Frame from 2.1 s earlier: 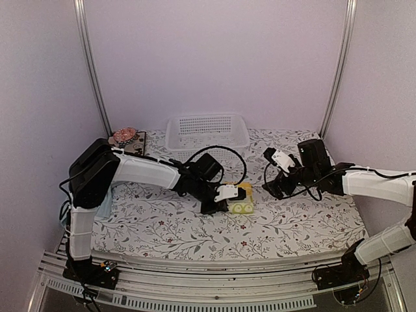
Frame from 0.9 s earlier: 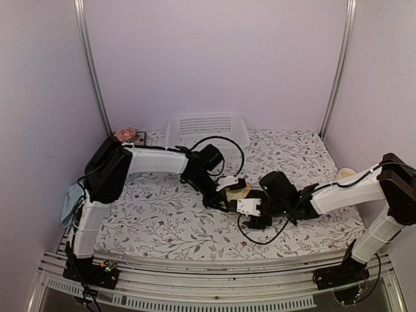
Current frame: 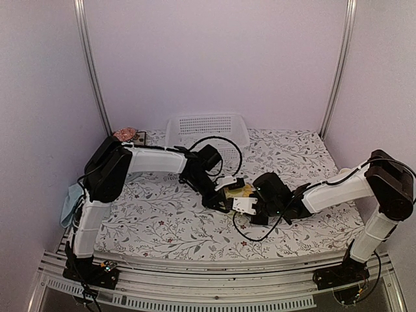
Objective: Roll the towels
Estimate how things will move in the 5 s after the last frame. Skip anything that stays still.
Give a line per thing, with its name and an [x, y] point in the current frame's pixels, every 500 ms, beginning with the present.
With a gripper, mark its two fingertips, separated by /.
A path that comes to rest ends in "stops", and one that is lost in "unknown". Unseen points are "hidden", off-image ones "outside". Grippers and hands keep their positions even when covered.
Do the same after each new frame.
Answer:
robot's left gripper: [226, 211]/[226, 212] [216, 209]/[217, 212] [211, 206]/[212, 210] [221, 209]/[220, 215] [221, 206]/[220, 216] [220, 204]/[219, 217] [222, 211]/[222, 213] [226, 213]/[226, 215] stops
robot's right gripper: [242, 212]/[243, 209] [239, 212]/[240, 210] [239, 212]/[239, 210] [236, 211]/[237, 209] [236, 211]/[237, 209] [236, 212]/[237, 210] [236, 214]/[239, 206] [253, 213]/[257, 197] [246, 217]/[248, 197] [240, 221]/[241, 203] [240, 213]/[240, 208]

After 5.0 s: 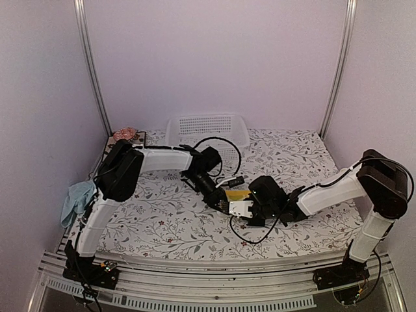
robot's left gripper: [228, 214]/[229, 215] [218, 205]/[219, 211] [205, 200]/[207, 209] [212, 204]/[212, 216] [225, 210]/[223, 221] [226, 207]/[226, 211] [229, 208]/[229, 208] [231, 208]/[231, 208] [232, 206]/[232, 206] stops
robot's right gripper: [240, 213]/[240, 208] [239, 212]/[239, 208] [237, 211]/[238, 209] [235, 211]/[235, 209] [233, 211]/[234, 210] [234, 211]/[234, 210] [238, 210]/[241, 205] [249, 203]/[255, 192] [259, 206]/[264, 190] [255, 211]/[260, 194] [248, 215]/[250, 196]

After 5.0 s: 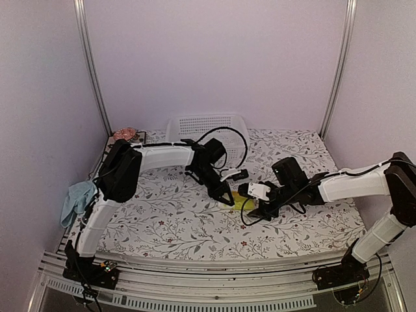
yellow patterned towel: [237, 200] [237, 201] [235, 201] [233, 203] [230, 207] [228, 210] [228, 210] [229, 210] [229, 210] [229, 209] [228, 197]
robot's left gripper: [231, 205]/[231, 205] [232, 204]/[232, 204] [231, 203]/[231, 203] [222, 199]/[224, 203] [214, 186]/[217, 192] [219, 198]/[224, 207] [222, 204]/[224, 212] [227, 206]/[229, 211] [228, 211]/[229, 213] [228, 212]/[228, 212] [224, 197]/[225, 197]
robot's right gripper: [248, 215]/[250, 196] [242, 214]/[243, 194] [243, 209]/[245, 197] [240, 207]/[241, 203] [238, 215]/[238, 211] [238, 215]/[238, 211] [238, 215]/[238, 211] [239, 213]/[239, 209] [239, 212]/[239, 208] [240, 215]/[241, 202] [251, 197]/[260, 172]

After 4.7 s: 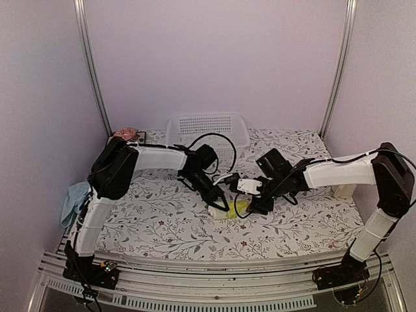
yellow patterned towel: [229, 209] [228, 186] [215, 157] [192, 128] [185, 134] [185, 140] [186, 143] stops
robot's left gripper: [226, 209]/[227, 210] [226, 182]/[227, 183] [213, 146]/[214, 147] [185, 114]/[187, 114] [181, 134]/[182, 135] [183, 140]/[185, 141] [185, 146]/[187, 147] [180, 148]/[192, 149] [178, 148]/[191, 149] [175, 138]/[186, 139] [174, 137]/[182, 139]
robot's right gripper: [247, 211]/[250, 193] [257, 195]/[268, 171] [257, 192]/[271, 172] [260, 189]/[276, 171] [260, 191]/[277, 175] [260, 194]/[276, 178] [260, 197]/[276, 181] [260, 198]/[276, 181] stops

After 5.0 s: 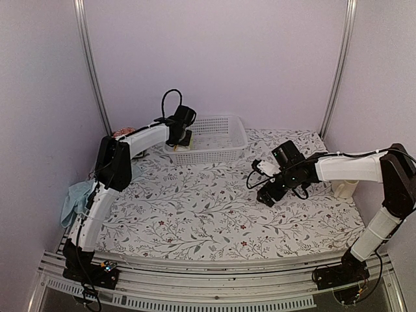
light blue towel: [96, 194] [96, 194] [96, 194] [96, 194] [96, 194] [96, 194] [96, 194] [96, 195] [100, 196] [130, 197] [179, 197]
robot's left gripper: [174, 137]/[182, 139] [172, 140]/[180, 142] [169, 139]/[180, 142] [168, 131]/[183, 134] [157, 114]/[179, 118] [120, 141]/[144, 140] [112, 174]/[134, 172] [118, 177]/[135, 173] [134, 181]/[134, 181] [177, 184]/[177, 184] [236, 193]/[236, 193]
robot's right gripper: [258, 199]/[273, 183] [258, 200]/[274, 183] [259, 200]/[274, 183] [259, 199]/[274, 183] [263, 192]/[280, 176] [261, 179]/[280, 167] [261, 181]/[280, 170] [261, 182]/[280, 170] [262, 180]/[281, 169] [260, 179]/[278, 168] [253, 181]/[271, 178]

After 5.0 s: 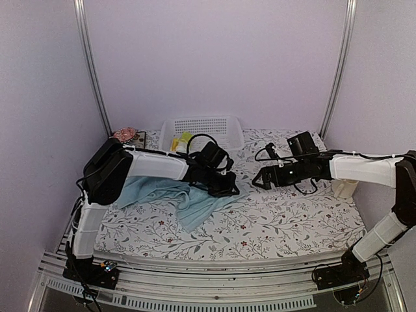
light blue towel: [183, 197] [186, 196] [189, 196] [189, 196] [212, 194] [232, 192] [238, 191] [238, 191] [238, 191] [238, 190] [244, 186]
robot's left gripper: [237, 192]/[237, 192] [244, 182]/[244, 182] [246, 183]/[246, 183] [243, 185]/[247, 184] [208, 162]/[226, 158] [160, 179]/[182, 189] [153, 195]/[171, 212] [156, 195]/[170, 211] [155, 199]/[165, 211] [156, 208]/[156, 208] [167, 181]/[167, 181]
robot's right gripper: [253, 183]/[271, 181] [254, 185]/[265, 192] [248, 179]/[255, 184] [249, 181]/[249, 181] [266, 176]/[266, 176] [291, 168]/[292, 168] [290, 170]/[292, 170] [290, 170]/[292, 170] [290, 170]/[292, 170] [291, 168]/[293, 168] [297, 153]/[297, 153]

